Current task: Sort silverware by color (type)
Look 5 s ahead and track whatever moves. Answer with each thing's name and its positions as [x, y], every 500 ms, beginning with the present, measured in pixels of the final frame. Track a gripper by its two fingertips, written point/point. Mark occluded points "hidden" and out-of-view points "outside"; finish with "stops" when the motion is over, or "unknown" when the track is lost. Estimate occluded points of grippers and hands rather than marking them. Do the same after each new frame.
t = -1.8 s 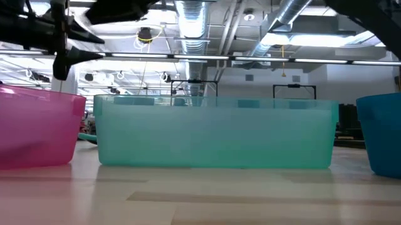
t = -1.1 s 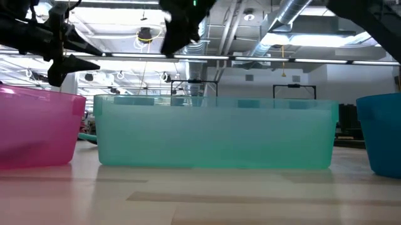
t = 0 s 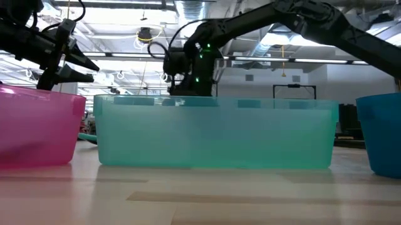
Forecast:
fork with teal handle: hidden hidden hidden hidden hidden hidden [182, 99] [178, 89] [175, 73] [182, 58] [192, 66]
robot's left gripper: [93, 80]/[98, 71] [93, 81]/[98, 71] [93, 81]/[98, 71] [93, 81]/[98, 71] [92, 81]/[98, 72] [92, 81]/[98, 72] [90, 86]/[96, 76] [89, 87]/[95, 78] [90, 87]/[95, 78] [88, 89]/[94, 80] [88, 89]/[94, 80]
robot's right gripper: [192, 134]/[199, 134] [192, 143]/[201, 141] [194, 145]/[201, 143] [196, 144]/[197, 143] [197, 144]/[198, 143] [187, 120]/[189, 120] [181, 100]/[183, 100] [171, 93]/[173, 94] [164, 70]/[167, 71] [170, 55]/[173, 57] [173, 53]/[176, 55]

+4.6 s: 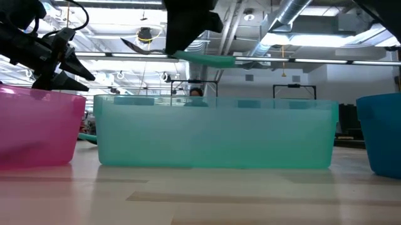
fork with teal handle: [184, 55] [194, 69] [204, 83] [215, 96] hidden hidden hidden hidden hidden hidden hidden
robot's right gripper: [172, 55]/[175, 57] [175, 54]/[178, 56] [187, 71]/[189, 72] [199, 94]/[202, 96] [210, 120]/[211, 121] [223, 148]/[225, 148] [222, 161]/[224, 161] [224, 164]/[226, 163] [218, 156]/[223, 157] [200, 121]/[205, 126] [168, 75]/[175, 83]

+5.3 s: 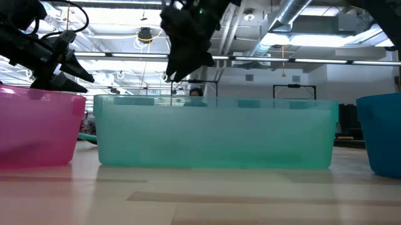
robot's right gripper: [168, 75]/[176, 81] [182, 88]/[191, 91] [220, 109]/[226, 109] [224, 137]/[229, 135] [224, 138]/[229, 136] [230, 149]/[235, 147] [232, 152]/[236, 151] [233, 150]/[233, 150] [227, 131]/[227, 131] [235, 137]/[240, 136] [243, 151]/[247, 149]

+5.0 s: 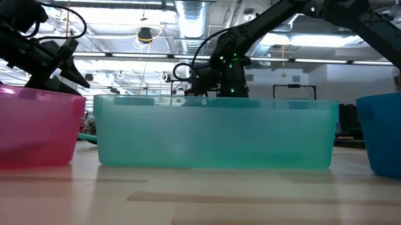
black spoon: hidden hidden hidden hidden [225, 94] [234, 41] [317, 32] [399, 48] hidden hidden hidden
robot's left gripper: [80, 95]/[88, 87] [80, 95]/[88, 87] [80, 95]/[88, 87] [80, 95]/[88, 87] [80, 95]/[88, 87] [80, 95]/[88, 87] [79, 95]/[88, 87] [78, 94]/[87, 87] [76, 99]/[85, 93] stops
robot's right gripper: [243, 151]/[247, 149] [242, 150]/[242, 150] [236, 138]/[236, 138] [233, 117]/[233, 117] [233, 93]/[233, 93] [244, 40]/[244, 40] [323, 29]/[323, 29] outside outside outside outside

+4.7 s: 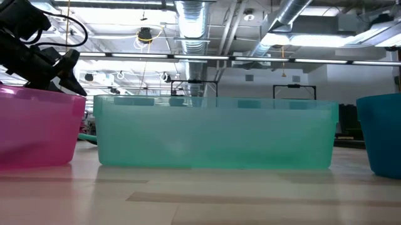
robot's right gripper: outside outside outside outside [359, 48]/[366, 58] [284, 83]/[290, 85] [260, 120]/[266, 121] [256, 143]/[262, 142] [256, 145]/[263, 146] [243, 135]/[250, 137] [246, 136]/[253, 137]

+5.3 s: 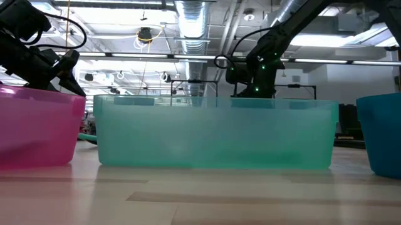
gray fork: hidden hidden hidden hidden hidden hidden hidden hidden [129, 21] [104, 24] [85, 27]
robot's right gripper: [249, 141]/[256, 141] [247, 141]/[254, 141] [248, 148]/[255, 148] [261, 151]/[264, 151] [261, 148]/[261, 148] [247, 129]/[248, 129] [196, 90]/[196, 90] [154, 48]/[155, 49] [124, 17]/[125, 18] [99, 22]/[100, 23] [77, 19]/[78, 20]

